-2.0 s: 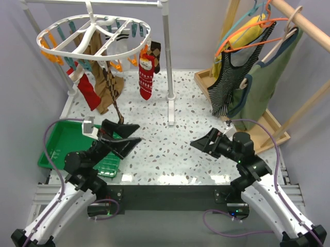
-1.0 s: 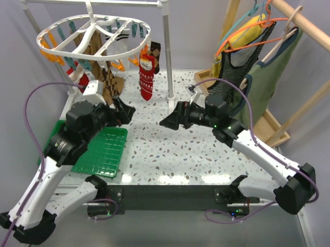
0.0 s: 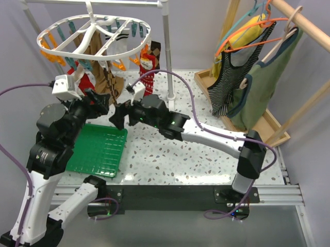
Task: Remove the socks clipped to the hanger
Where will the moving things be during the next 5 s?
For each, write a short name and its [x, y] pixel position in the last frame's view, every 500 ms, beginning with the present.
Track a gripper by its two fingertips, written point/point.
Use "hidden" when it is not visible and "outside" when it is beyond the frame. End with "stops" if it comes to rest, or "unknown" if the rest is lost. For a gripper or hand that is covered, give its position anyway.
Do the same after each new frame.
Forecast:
brown argyle sock: [111, 90] [110, 90] [108, 90] [109, 101] [108, 105] [110, 101] [111, 102] [114, 104] [117, 109] [118, 110] [118, 111]
robot's left gripper: [91, 95]/[108, 93] [81, 100]/[99, 98] [82, 115]/[98, 113] [90, 130]/[105, 127] [105, 137]/[121, 134] [108, 134]/[124, 131] [115, 132]/[115, 132] [126, 134]/[126, 134] [128, 135]/[128, 135] [129, 139]/[129, 139] [130, 139]/[130, 139]
robot's right gripper: [110, 119]/[126, 109] [108, 112]/[122, 105] [111, 110]/[112, 110] [111, 116]/[112, 116] [108, 118]/[108, 118] [108, 125]/[108, 125] [106, 128]/[109, 127] [115, 106]/[129, 98] [105, 93]/[119, 85] [94, 77]/[109, 68] [94, 71]/[106, 64]

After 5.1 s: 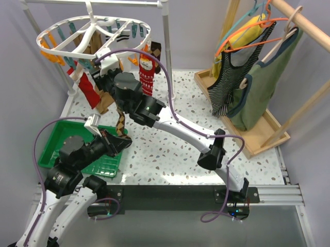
brown argyle sock: [119, 111] [120, 111] [119, 128] [104, 146] [91, 149] [94, 154] stops
red patterned Christmas sock: [147, 77] [146, 77] [147, 76] [147, 76] [147, 76] [147, 77] [146, 78] [143, 78] [143, 78] [144, 80] [141, 85]
robot's left gripper: [130, 140]/[130, 140] [131, 140]/[131, 140] [126, 144]/[126, 144] [109, 131]/[110, 131] [88, 137]/[100, 131] [96, 130]/[113, 125] [113, 129]/[127, 128] [118, 128]/[132, 128] [120, 128]/[133, 128] [124, 125]/[138, 125] [132, 115]/[145, 115]
robot's right gripper: [95, 69]/[106, 64] [102, 62]/[104, 61] [102, 64]/[105, 62] [103, 72]/[106, 70] [103, 72]/[109, 70] [104, 94]/[122, 84] [138, 105]/[156, 96] [145, 92]/[158, 85] [145, 87]/[145, 87] [146, 90]/[147, 90] [141, 102]/[142, 102]

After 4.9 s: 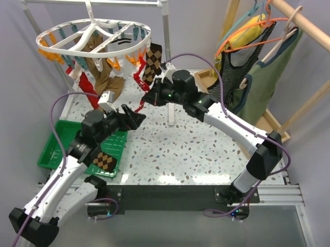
red patterned Christmas sock: [141, 84] [141, 86] [140, 94] [141, 97] [142, 99] [143, 100] [142, 99] [139, 105] [127, 130] [110, 131] [94, 154]
red Santa sock: [84, 86] [80, 83] [79, 82] [75, 82] stops
brown argyle sock: [152, 64] [151, 66] [150, 68] [149, 72] [148, 73] [149, 72] [149, 72] [148, 74] stops
robot's left gripper: [131, 116]/[144, 115] [138, 114]/[140, 114] [138, 116]/[138, 116] [142, 121]/[142, 121] [144, 123]/[144, 123] [144, 122]/[144, 122] [144, 123]/[144, 123] [143, 124]/[143, 124] [136, 131]/[136, 131] [108, 132]/[108, 132] [85, 137]/[105, 129]
robot's right gripper: [143, 99]/[143, 99] [139, 108]/[139, 108] [138, 86]/[148, 84] [137, 71]/[151, 67] [133, 64]/[147, 60] [126, 65]/[138, 62] [127, 61]/[138, 59] [128, 59]/[133, 58] [129, 59]/[133, 58] [129, 63]/[134, 62] [129, 62]/[133, 61]

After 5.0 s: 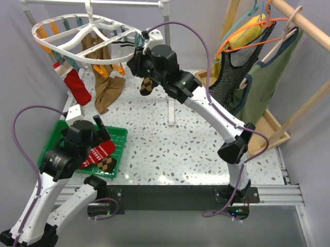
red Santa sock: [74, 82] [73, 80] [74, 82] [81, 83] [86, 86] [87, 86] [84, 85] [86, 86] [93, 90] stops
brown argyle sock: [148, 75] [145, 75] [151, 72] [152, 66] [153, 62] [152, 62] [152, 65] [151, 67] [153, 64] [152, 60] [152, 61]
robot's left gripper: [85, 137]/[105, 129] [100, 128]/[117, 124] [109, 129]/[125, 127] [102, 127]/[120, 123] [86, 121]/[105, 114] [86, 108]/[104, 105] [92, 103]/[97, 102] [103, 101]/[103, 101] [116, 107]/[116, 107] [117, 110]/[117, 110] [116, 112]/[117, 112]
robot's right gripper: [129, 62]/[133, 62] [124, 73]/[139, 69] [148, 94]/[166, 88] [152, 98]/[168, 94] [142, 108]/[158, 102] [141, 112]/[157, 104] [145, 112]/[161, 103] [141, 115]/[156, 105] [126, 123]/[139, 113] [118, 118]/[127, 108] [119, 116]/[119, 116]

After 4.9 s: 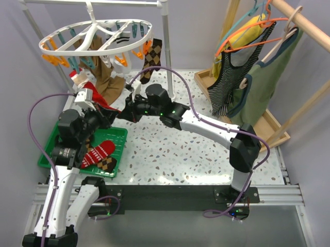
red Santa sock: [93, 92] [99, 91] [100, 91] [98, 91] [98, 90] [97, 91] [96, 92] [133, 132] [120, 144] [109, 149] [102, 148]
robot's left gripper: [117, 111]/[117, 111] [91, 99]/[105, 95] [72, 81]/[84, 76] [65, 75]/[76, 71] [69, 66]/[81, 64] [72, 62]/[81, 60] [76, 60]/[79, 59] stops
robot's right gripper: [119, 115]/[119, 115] [120, 116]/[121, 116] [121, 116]/[121, 116] [123, 116]/[123, 115] [122, 116]/[123, 115] [122, 116]/[122, 115] [122, 116]/[122, 115] [117, 126]/[117, 126] [98, 140]/[99, 140] [89, 142]/[89, 142] [89, 147]/[95, 141]

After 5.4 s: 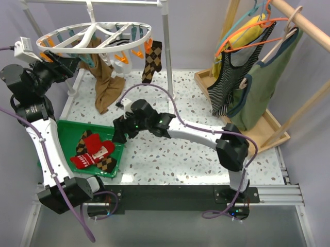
robot's left gripper: [67, 62]/[78, 58] [69, 68]/[86, 65] [84, 89]/[104, 90] [93, 105]/[113, 108] [98, 110]/[117, 112] [106, 120]/[123, 122] [109, 120]/[125, 122] [110, 120]/[125, 122] [111, 122]/[127, 125] [115, 124]/[129, 126] [121, 125]/[131, 127]
robot's right gripper: [113, 141]/[122, 133] [132, 114]/[148, 108] [138, 100]/[155, 96] [139, 88]/[153, 86] [146, 89]/[146, 89] [144, 94]/[150, 93] [135, 93]/[151, 89] [144, 82]/[152, 80] [148, 87]/[148, 87] [137, 104]/[138, 104] [147, 114]/[149, 113]

